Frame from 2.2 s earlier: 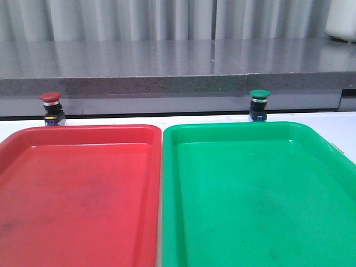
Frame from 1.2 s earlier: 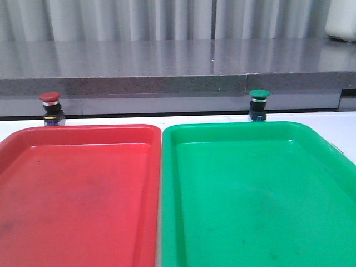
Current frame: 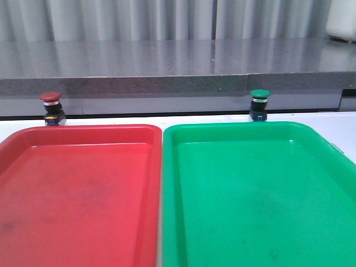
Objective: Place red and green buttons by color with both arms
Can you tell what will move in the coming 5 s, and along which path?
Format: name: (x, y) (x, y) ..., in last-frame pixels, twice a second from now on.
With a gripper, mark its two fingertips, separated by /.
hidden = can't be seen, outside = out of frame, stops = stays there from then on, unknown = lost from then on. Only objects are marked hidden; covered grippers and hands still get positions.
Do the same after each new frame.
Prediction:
red push button: (53, 110) (53, 110) (53, 110) (53, 110) (49, 98) (45, 85) (44, 93) (45, 144) (48, 175) stops
left gripper: outside outside outside (7, 83)/(58, 83) (17, 78)/(58, 77) (28, 73)/(57, 72) (28, 80)/(60, 80) (23, 127)/(63, 130) (20, 148)/(75, 149) outside outside

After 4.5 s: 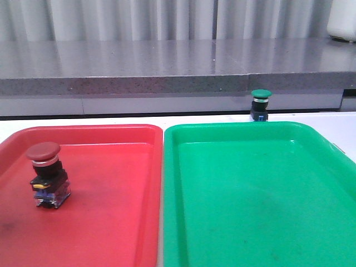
green push button: (259, 106) (259, 106) (259, 106) (259, 106) (259, 106) (259, 106) (259, 106) (259, 106) (261, 108) (265, 112) (269, 117)
right gripper: outside outside outside outside outside (249, 58)/(295, 46) (248, 87)/(292, 78) (248, 103)/(278, 98) (250, 105)/(273, 99) (252, 107)/(280, 96) (254, 110)/(286, 95)

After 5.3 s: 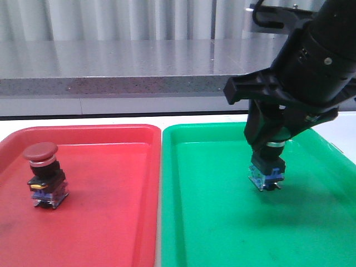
green push button: (269, 159) (265, 170) stops
right gripper: (254, 150)/(289, 136) (244, 160)/(288, 146) (262, 42)/(288, 33) outside outside outside outside outside outside outside outside

